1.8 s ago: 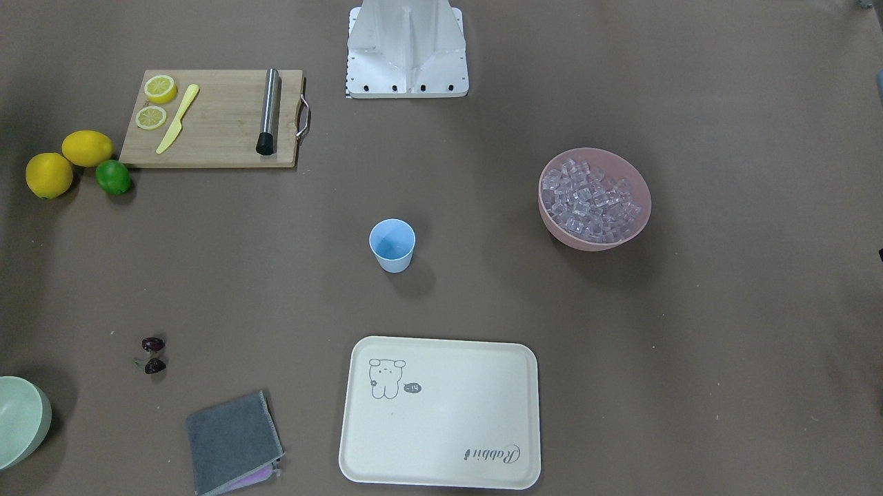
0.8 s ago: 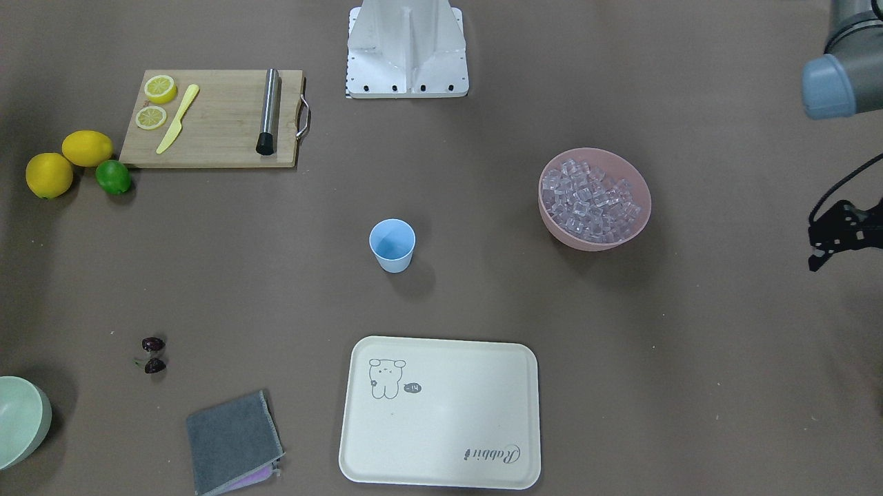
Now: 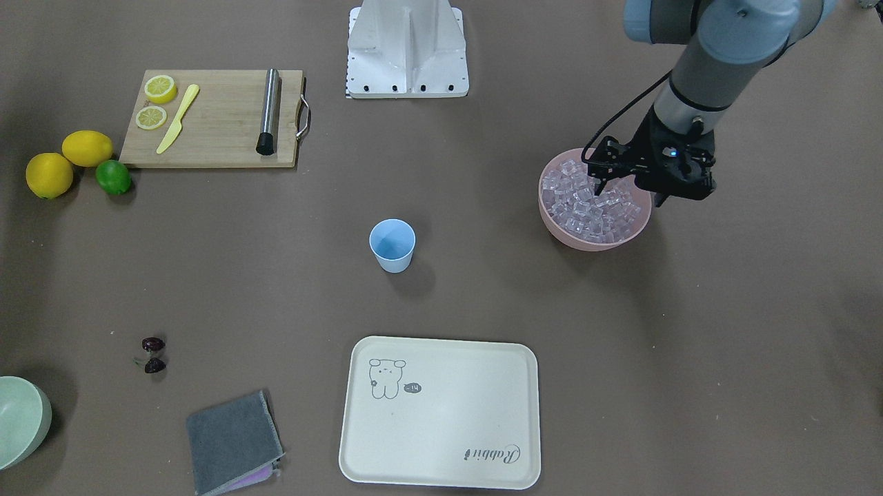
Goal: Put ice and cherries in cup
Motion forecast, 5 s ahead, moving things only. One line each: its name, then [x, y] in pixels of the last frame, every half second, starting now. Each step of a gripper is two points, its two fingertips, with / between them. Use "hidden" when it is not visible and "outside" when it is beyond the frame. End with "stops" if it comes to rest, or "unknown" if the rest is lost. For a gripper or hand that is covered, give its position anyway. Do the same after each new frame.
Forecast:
clear ice cube: [611, 211] [611, 211] [611, 211] hidden hidden hidden hidden hidden [606, 200] [537, 218] [452, 243]
robot's left gripper: [653, 204]/[598, 193] [618, 196]/[568, 191] [619, 207]/[570, 205] [620, 212]/[572, 210] [616, 208]/[569, 208] [613, 203]/[566, 204] [605, 204]/[572, 206] [598, 203]/[575, 203] [602, 197]/[578, 197] [542, 224]/[515, 221] [445, 248]/[418, 243]

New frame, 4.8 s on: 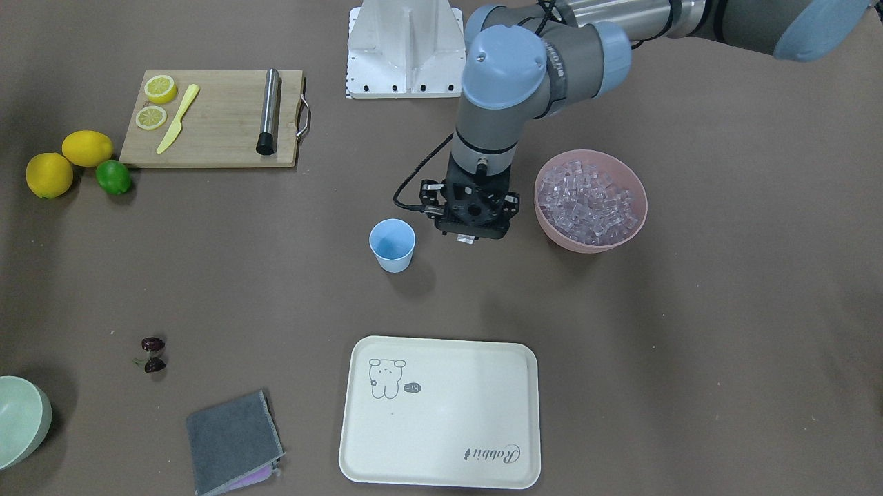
clear ice cube: [466, 238] [429, 252] [402, 259] [395, 254] [390, 250] stops
robot's left gripper: [475, 238]/[448, 234] [419, 259]/[393, 254] [409, 253]/[383, 248] [403, 244]/[377, 239] [411, 249]/[375, 241] [506, 238]/[453, 228] [588, 219]/[539, 214] [600, 217]/[553, 212] [598, 215]/[552, 211] [596, 214]/[550, 211] [592, 214]/[557, 211]

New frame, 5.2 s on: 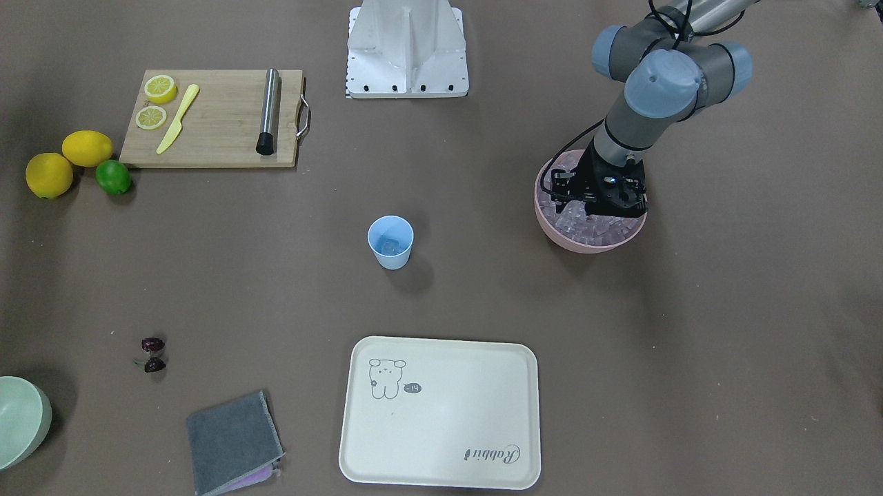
robot's left gripper: [587, 214]/[560, 211] [577, 213]/[564, 211] [565, 209]/[551, 207] [487, 216]/[471, 213] [423, 255]/[407, 253] [406, 255]/[390, 253] [400, 251]/[385, 249] [401, 250]/[384, 247] [408, 247]/[374, 242] [451, 265]/[397, 258] [497, 288]/[442, 281]
robot's right gripper: outside outside outside outside outside outside outside outside outside outside [132, 301]/[67, 312]

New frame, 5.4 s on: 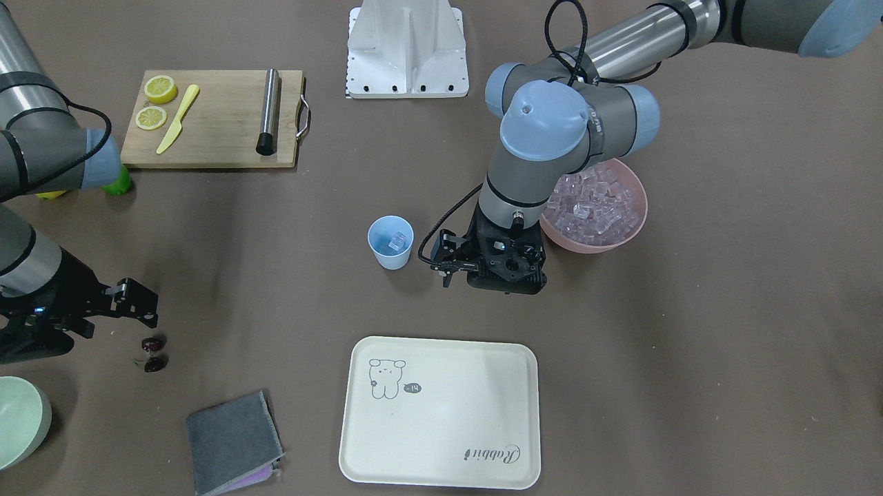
pair of dark cherries: [153, 354] [153, 354] [153, 354] [153, 354] [154, 354] [154, 355] [155, 355] [167, 351] [196, 338] [225, 326] [288, 290]
robot's left gripper: [511, 296]/[455, 289] [535, 304]/[480, 298] [544, 303]/[489, 296] [550, 305]/[496, 298] stops
robot's right gripper: [161, 329]/[103, 339] [174, 331]/[117, 339] [180, 333]/[123, 341] [183, 334]/[133, 342] [181, 337]/[142, 343] [178, 337]/[141, 345] [175, 340]/[144, 347] [167, 343]/[151, 347] [164, 346]/[157, 347] [224, 318]/[218, 319] [342, 259]/[336, 260]

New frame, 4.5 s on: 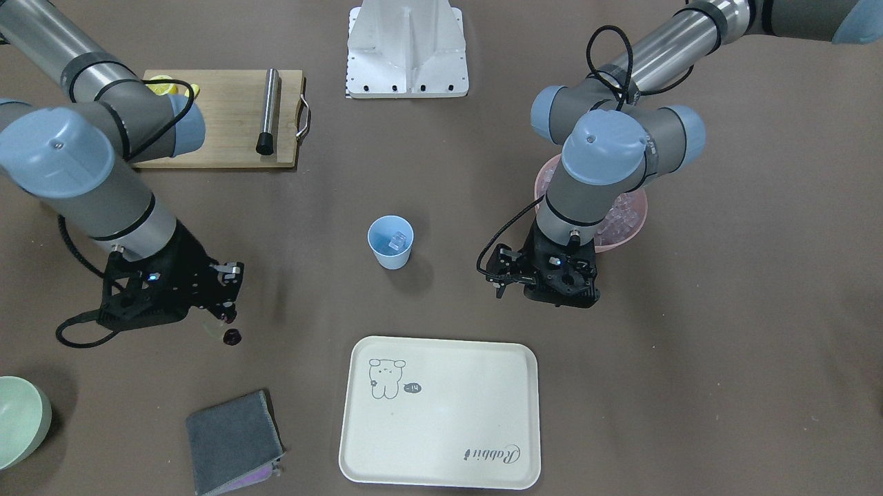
pair of dark cherries: [228, 325] [293, 287] [359, 250] [392, 235] [396, 243] stops
robot's left gripper: [555, 305]/[502, 296] [553, 303]/[500, 294] [551, 301]/[497, 290] [554, 301]/[500, 289] [560, 298]/[506, 287] [633, 292]/[578, 279] [797, 279]/[738, 266] outside/[854, 233] outside/[882, 220] outside outside/[881, 207]
robot's right gripper: [232, 313]/[226, 314] [349, 255]/[343, 256] [386, 223]/[380, 224] [395, 213]/[389, 214] [404, 215]/[375, 219] [369, 236]/[314, 244] [204, 266]/[141, 281] outside outside outside outside

